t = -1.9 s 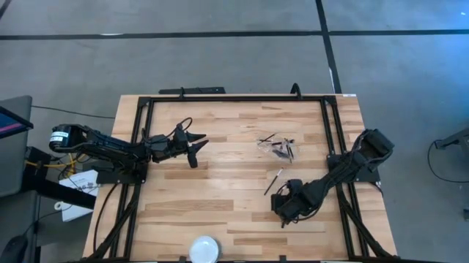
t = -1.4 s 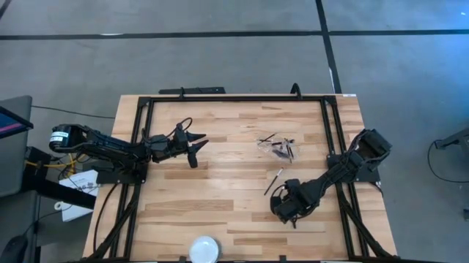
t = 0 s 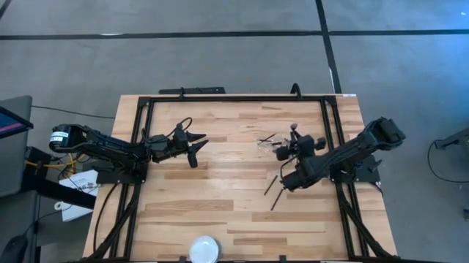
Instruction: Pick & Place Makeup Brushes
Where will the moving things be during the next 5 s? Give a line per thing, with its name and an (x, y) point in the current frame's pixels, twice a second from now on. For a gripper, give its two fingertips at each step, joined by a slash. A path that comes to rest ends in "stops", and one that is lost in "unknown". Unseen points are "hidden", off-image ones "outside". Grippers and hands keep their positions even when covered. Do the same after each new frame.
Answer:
large black makeup brush: (294, 139) (289, 145) (284, 151) stops
thin black makeup brush: (278, 198) (278, 198) (278, 198) (278, 198) hidden hidden hidden hidden (295, 199) stops
robot's right gripper: (291, 132)/(293, 132) (292, 141)/(295, 140) (287, 141)/(291, 140) (274, 171)/(278, 169) (282, 187)/(287, 187) (280, 186)/(284, 187) (283, 185)/(285, 184) (290, 180)/(293, 178) (298, 196)/(300, 193) (293, 196)/(295, 193) (290, 196)/(292, 193)

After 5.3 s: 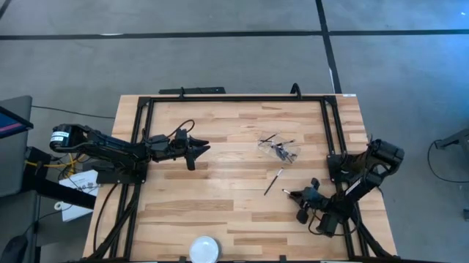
thin black makeup brush: (296, 197) (291, 183) (275, 177) (258, 171) (245, 167) (245, 167) (245, 166) (254, 159) (265, 151) (271, 145) (270, 141)
robot's left gripper: (209, 143)/(210, 146) (211, 148)/(211, 153) (213, 153)/(213, 158) (231, 154)/(231, 158) (235, 152)/(236, 156) (236, 154)/(236, 158) (236, 155)/(236, 157) (236, 152)/(236, 152) (251, 142)/(251, 142) (257, 137)/(257, 137) (255, 132)/(255, 132)
robot's right gripper: (289, 194)/(290, 192) (285, 181)/(286, 181) (256, 171)/(256, 170) (241, 159)/(241, 159) (240, 161)/(240, 161) (239, 161)/(239, 161) (237, 159)/(237, 158) (241, 161)/(242, 158) (266, 155)/(269, 152) (280, 152)/(282, 149) (277, 151)/(280, 148)

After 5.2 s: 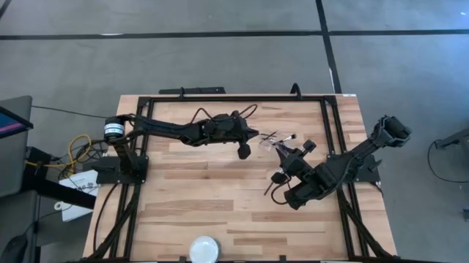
thin silver-tipped makeup brush: (273, 181) (273, 181) (273, 181) (273, 181) (273, 181) (273, 181) (273, 181) (273, 181) hidden hidden (246, 183)
robot's left gripper: (257, 133)/(257, 133) (263, 138)/(263, 139) (265, 134)/(267, 140) (240, 134)/(241, 141) (207, 131)/(208, 138) (204, 134)/(205, 142) (204, 136)/(205, 142) (204, 136)/(205, 142) (204, 136)/(205, 143) (204, 136)/(205, 143) (215, 168)/(213, 174)
robot's right gripper: (277, 148)/(280, 145) (277, 145)/(280, 142) (274, 143)/(277, 140) (270, 159)/(273, 155) (278, 178)/(279, 169) (279, 177)/(279, 170) (276, 175)/(276, 175) (274, 177)/(272, 171) (276, 180)/(273, 174) (271, 183)/(271, 182) (253, 187)/(253, 187)

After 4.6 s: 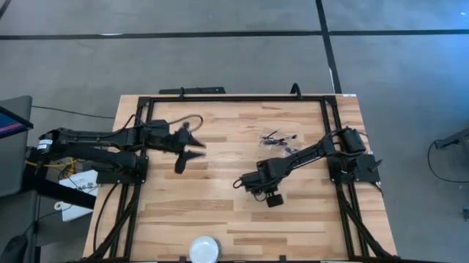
thin silver-tipped makeup brush: hidden (246, 183) (244, 176) (241, 169) (238, 162) (238, 162) (237, 162) (236, 150) (232, 138) (228, 135) (228, 140)
robot's left gripper: (205, 144)/(205, 151) (217, 168)/(216, 174) (228, 168)/(228, 173) (229, 163)/(230, 168) (229, 162)/(230, 167) (229, 164)/(229, 167) (229, 162)/(229, 163) (229, 159)/(229, 159) (218, 138)/(218, 138) (215, 134)/(215, 135) (215, 139)/(215, 140)
robot's right gripper: (267, 186)/(267, 185) (251, 184)/(251, 184) (244, 174)/(244, 174) (241, 167)/(241, 167) (239, 166)/(239, 165) (238, 165)/(238, 165) (237, 166)/(236, 165) (237, 161)/(236, 157) (255, 144)/(256, 140) (247, 141)/(247, 138) (235, 141)/(236, 138)

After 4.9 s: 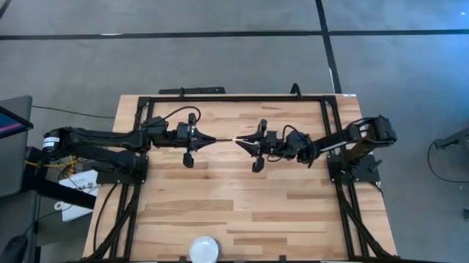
thin silver-tipped makeup brush: (228, 140) (227, 140) (227, 141) (225, 140) (223, 139) hidden hidden hidden hidden (276, 140) (276, 140)
robot's left gripper: (215, 139)/(215, 140) (215, 139)/(215, 140) (216, 139)/(216, 141) (215, 134)/(215, 138) (215, 131)/(216, 140) (215, 132)/(216, 140) (215, 132)/(216, 140) (215, 132)/(216, 140) (205, 124)/(207, 131) (178, 128)/(178, 128) (168, 130)/(168, 130)
robot's right gripper: (237, 141)/(237, 138) (235, 142)/(235, 139) (234, 142)/(235, 142) (233, 141)/(233, 140) (237, 136)/(237, 135) (278, 125)/(278, 125) (276, 127)/(277, 127) (274, 130)/(276, 128) (268, 127)/(271, 123) (274, 141)/(275, 138) (288, 139)/(289, 137)

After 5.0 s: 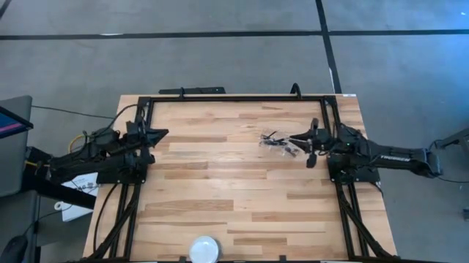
robot's left gripper: (168, 130)/(168, 130) (176, 134)/(176, 134) (183, 147)/(183, 147) (188, 150)/(188, 150) stops

